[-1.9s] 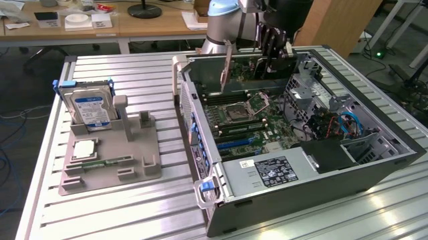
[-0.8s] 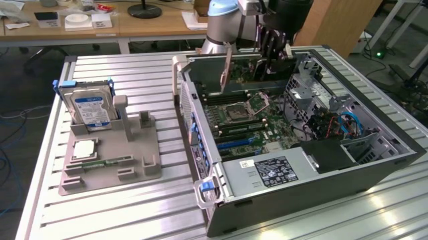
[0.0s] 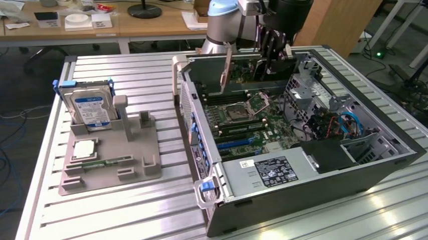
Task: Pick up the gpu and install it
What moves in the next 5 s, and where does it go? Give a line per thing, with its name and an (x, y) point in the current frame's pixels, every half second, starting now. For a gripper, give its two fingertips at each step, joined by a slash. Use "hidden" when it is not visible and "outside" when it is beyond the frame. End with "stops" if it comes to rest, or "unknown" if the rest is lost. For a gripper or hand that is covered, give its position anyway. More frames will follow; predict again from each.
graphics card with metal bracket: (258, 68) (258, 68) (257, 70) (257, 73) (256, 76) (256, 79) (255, 81) (255, 82) (255, 82) (253, 84) (251, 87)
gripper: (262, 74)/(265, 79) (262, 74)/(265, 79) (262, 75)/(264, 80) (261, 77)/(264, 82) (260, 79)/(263, 84) (259, 82)/(262, 87) (260, 85)/(263, 90) (260, 85)/(263, 91) (260, 86)/(263, 91) (258, 87)/(261, 93) (256, 90)/(259, 95)

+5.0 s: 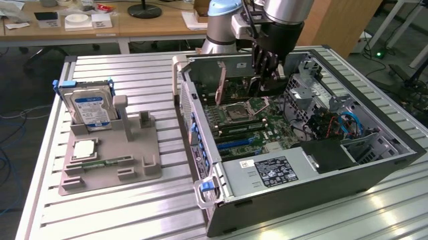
graphics card with metal bracket: (251, 87) (250, 90) (250, 92) (250, 95) (250, 97) (250, 100) (250, 103) (250, 104) (249, 106) stops
gripper: (256, 90)/(259, 95) (254, 92)/(257, 98) (255, 96)/(258, 101) (256, 98)/(258, 104) (254, 100)/(257, 106) (255, 103)/(258, 109) (256, 106)/(259, 112) (255, 109)/(257, 115) (254, 111)/(256, 117) stops

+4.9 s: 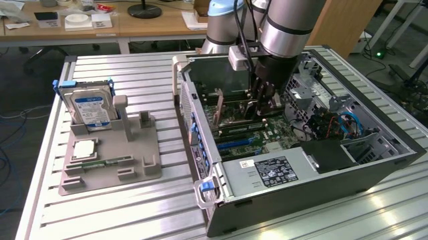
graphics card with metal bracket: (249, 109) (248, 110) (248, 111) (248, 111) (247, 112) (246, 112) (246, 113) (245, 115) (244, 116) (243, 118) (243, 120)
gripper: (253, 113)/(256, 119) (253, 113)/(256, 119) (253, 113)/(256, 119) (252, 114)/(255, 119) (252, 114)/(255, 120) (251, 114)/(253, 120) (250, 115)/(253, 121) (250, 117)/(252, 123) (249, 118)/(251, 124) (249, 121)/(251, 127) (247, 123)/(250, 129)

